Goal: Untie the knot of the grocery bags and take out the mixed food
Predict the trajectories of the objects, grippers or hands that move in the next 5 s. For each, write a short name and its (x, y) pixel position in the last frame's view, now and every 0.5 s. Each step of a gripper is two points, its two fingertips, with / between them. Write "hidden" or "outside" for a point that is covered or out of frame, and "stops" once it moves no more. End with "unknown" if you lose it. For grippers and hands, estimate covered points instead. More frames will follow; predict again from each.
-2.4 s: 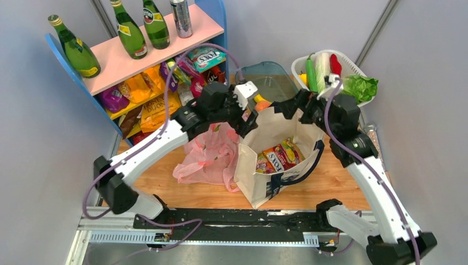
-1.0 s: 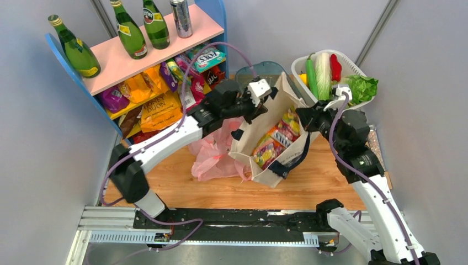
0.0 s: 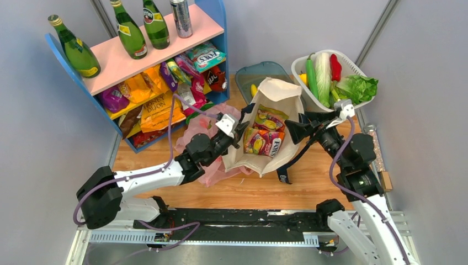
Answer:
pink plastic bag: (212, 145) (212, 146) (214, 152) (218, 169) (218, 172) (216, 171) (214, 168) stops
orange Fox's candy packet: (264, 142) (264, 144) (264, 145) (265, 146) hidden (262, 143) (267, 129) (257, 111) (244, 103) (236, 96) (229, 86)
orange Fox's candy packet: (269, 124) (268, 125) (268, 127) hidden hidden hidden (267, 146) stops
robot's left gripper: (249, 121)/(249, 121) (257, 122)/(257, 122) (257, 123)/(257, 123) (253, 120)/(253, 120) (252, 120)/(252, 120) (251, 121)/(251, 121) (227, 101)/(245, 115) (228, 95)/(246, 112) (240, 111)/(243, 114) (222, 98)/(222, 98) (215, 89)/(215, 89)
robot's right gripper: (285, 121)/(303, 112) (266, 125)/(280, 108) (257, 134)/(274, 122) (254, 139)/(269, 127) (251, 154)/(269, 148) (261, 151)/(263, 151) (272, 126)/(273, 125) (258, 100)/(259, 99) (245, 99)/(248, 98) (251, 94)/(259, 90) (249, 101)/(245, 89)

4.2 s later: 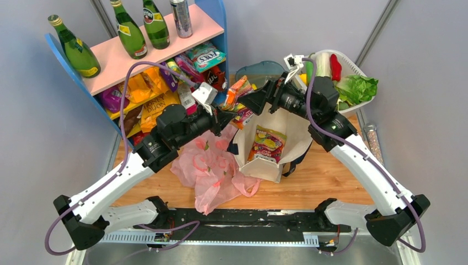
orange Fox's candy packet: (241, 102) (233, 92) (226, 82) (222, 76) (225, 76) (222, 68) (219, 61) (211, 54) (206, 51) (204, 52) (203, 53)
robot's left gripper: (235, 111)/(235, 111) (218, 91)/(218, 91) (217, 91)/(217, 91) (218, 93)/(218, 93) (209, 90)/(224, 104) (150, 109)/(178, 114) (139, 116)/(167, 118) (149, 113)/(175, 118) (155, 113)/(180, 119) stops
robot's right gripper: (239, 97)/(252, 91) (251, 99)/(253, 92) (248, 99)/(240, 84) (244, 98)/(236, 87) (242, 86)/(241, 86) (243, 73)/(243, 73) (224, 65)/(225, 65) (213, 54)/(214, 54) (206, 45)/(206, 45) (204, 47)/(205, 49) (205, 45)/(208, 56)

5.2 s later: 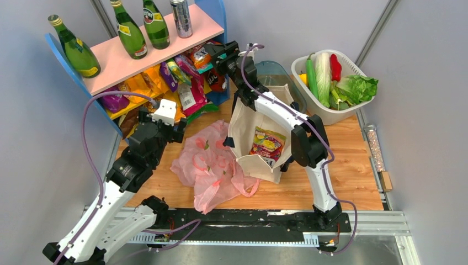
orange Fox's candy packet: (267, 146) (267, 146) (267, 146) (267, 146) (267, 146) (264, 147) (262, 149) (262, 148) (250, 136) (237, 124) (230, 116)
robot's left gripper: (154, 114)/(179, 121) (153, 115)/(178, 120) (173, 100)/(197, 110) (223, 108)/(239, 118) (239, 126)/(242, 128) (241, 128)/(241, 128) (241, 128)/(241, 128) (241, 128)/(241, 128) (227, 112)/(241, 124) (227, 89)/(242, 100) (232, 100)/(240, 104)
robot's right gripper: (206, 45)/(211, 57) (213, 51)/(219, 62) (230, 44)/(245, 49) (260, 103)/(281, 99) (254, 130)/(275, 125) (255, 146)/(276, 145) (258, 148)/(265, 148) (264, 139)/(265, 139) (271, 128)/(272, 128) (243, 112)/(244, 111) (230, 110)/(231, 110)

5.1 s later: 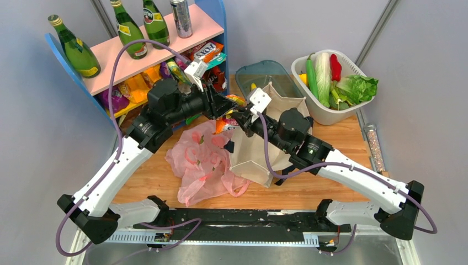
orange Fox's candy packet: (229, 115) (225, 112) (212, 93) (210, 95) (213, 97) (226, 94) (227, 84) (218, 70) (212, 61) (208, 57) (205, 55)
robot's left gripper: (234, 101)/(237, 103) (225, 96)/(227, 97) (201, 76)/(202, 77) (195, 79)/(196, 80) (198, 80)/(199, 81) (182, 73)/(199, 81) (158, 97)/(184, 104) (172, 121)/(194, 134) (169, 125)/(191, 138) stops
robot's right gripper: (230, 110)/(230, 109) (229, 117)/(249, 99) (217, 123)/(219, 111) (227, 112)/(216, 93) (219, 107)/(213, 99) (233, 99)/(233, 99) (234, 89)/(234, 90) (221, 70)/(221, 71) (218, 61)/(218, 63) (214, 59)/(214, 60) (208, 52)/(209, 54)

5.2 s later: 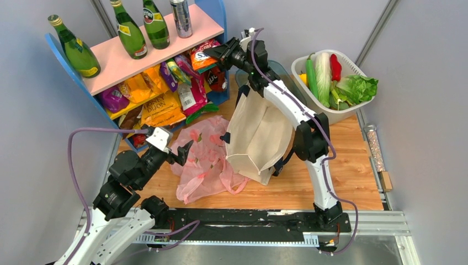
robot's right gripper: (205, 51)/(206, 52) (204, 49)/(205, 50) (201, 46)/(201, 48) (199, 42)/(201, 47) (199, 44)/(203, 51) (201, 46)/(205, 53) (203, 51)/(204, 51) (197, 45)/(197, 45) (196, 46)/(199, 51) (198, 47)/(203, 55) (202, 52)/(207, 59)

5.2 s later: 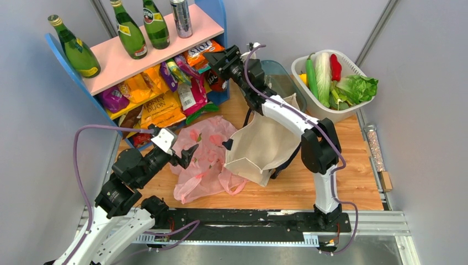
pink plastic bag: (205, 160) (205, 160) (205, 160) (207, 161) (207, 159) (201, 148) (194, 136) (187, 127) (191, 130) (191, 126) (192, 131)
robot's left gripper: (178, 128)/(198, 143) (179, 128)/(199, 142) (180, 141)/(200, 146) (180, 157)/(202, 157) (191, 155)/(191, 155) (197, 150)/(197, 150) (183, 132)/(183, 132) (200, 122)/(200, 122) (217, 119)/(217, 119) (214, 116)/(214, 116) (214, 115)/(214, 115)
robot's right gripper: (205, 54)/(210, 62) (215, 58)/(224, 66) (248, 67)/(268, 67) (289, 96)/(316, 95) (275, 111)/(298, 104) (251, 125)/(265, 110) (235, 120)/(243, 103) (215, 126)/(216, 105) (199, 139)/(193, 117) (196, 134)/(194, 112) (198, 134)/(196, 124)

